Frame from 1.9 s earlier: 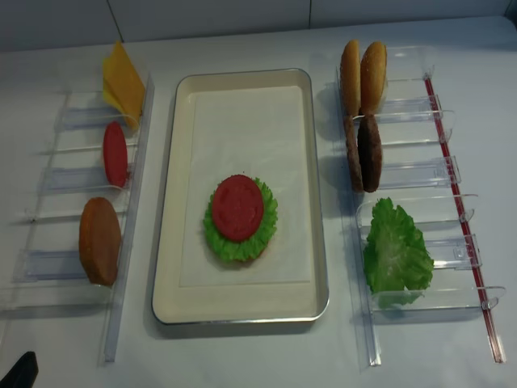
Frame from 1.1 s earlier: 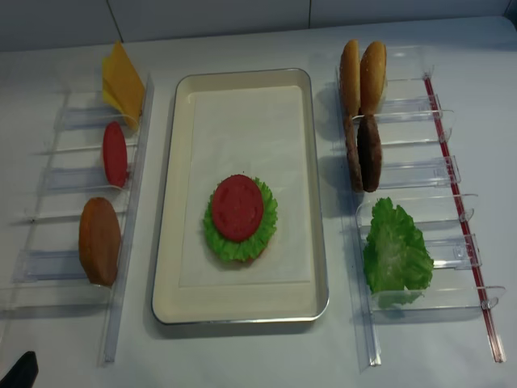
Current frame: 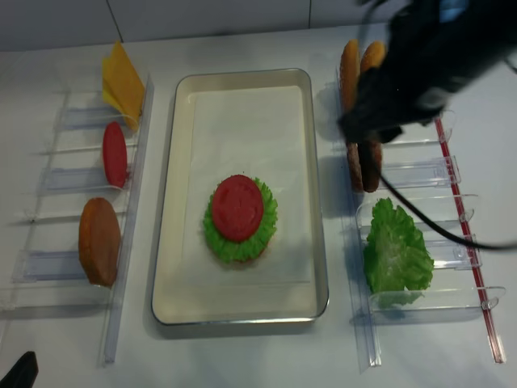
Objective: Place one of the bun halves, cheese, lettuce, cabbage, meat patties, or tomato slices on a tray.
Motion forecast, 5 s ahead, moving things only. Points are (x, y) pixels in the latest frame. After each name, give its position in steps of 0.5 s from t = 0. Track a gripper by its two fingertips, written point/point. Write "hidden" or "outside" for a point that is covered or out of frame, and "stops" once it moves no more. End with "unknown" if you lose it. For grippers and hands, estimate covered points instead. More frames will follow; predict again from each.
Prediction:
brown meat patty: (353, 154) (353, 154) (353, 154) (353, 154) (353, 151) (352, 143) (330, 133) (311, 125) (302, 181) (253, 213) (227, 213)
right gripper: (349, 141)/(381, 141) (341, 140)/(368, 138) (336, 143)/(360, 139) (338, 148)/(357, 144) (343, 140)/(355, 138) (343, 126)/(354, 123) (323, 114)/(333, 112) (306, 105)/(315, 104) (298, 156)/(307, 157) (252, 189)/(258, 193) (228, 186)/(234, 192)

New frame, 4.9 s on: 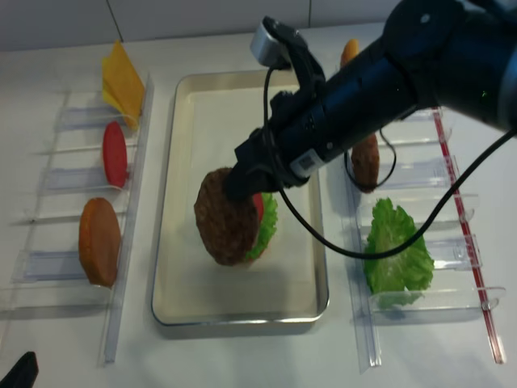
brown meat patty: (226, 217) (229, 200) (232, 205) (236, 203) (237, 206) (239, 210) stops
right gripper: (227, 191)/(233, 196) (232, 172)/(237, 179) (235, 177)/(240, 184) (239, 176)/(244, 182) (237, 176)/(249, 185) (234, 176)/(255, 188) (232, 176)/(260, 191) (238, 176)/(267, 186) (257, 157)/(288, 155) (298, 114)/(334, 100) (350, 93)/(383, 78)

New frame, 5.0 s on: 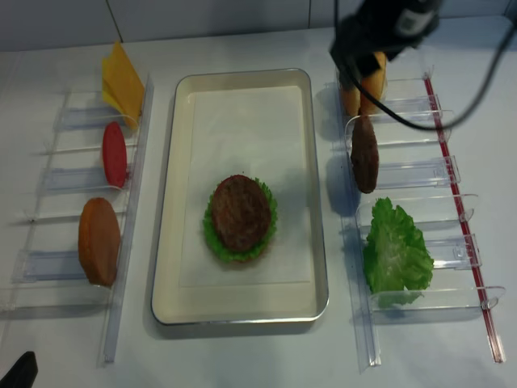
right gripper: (345, 86)/(377, 70) (410, 167)/(443, 171) (459, 224)/(481, 271) (500, 287)/(512, 358) outside outside outside outside outside outside outside

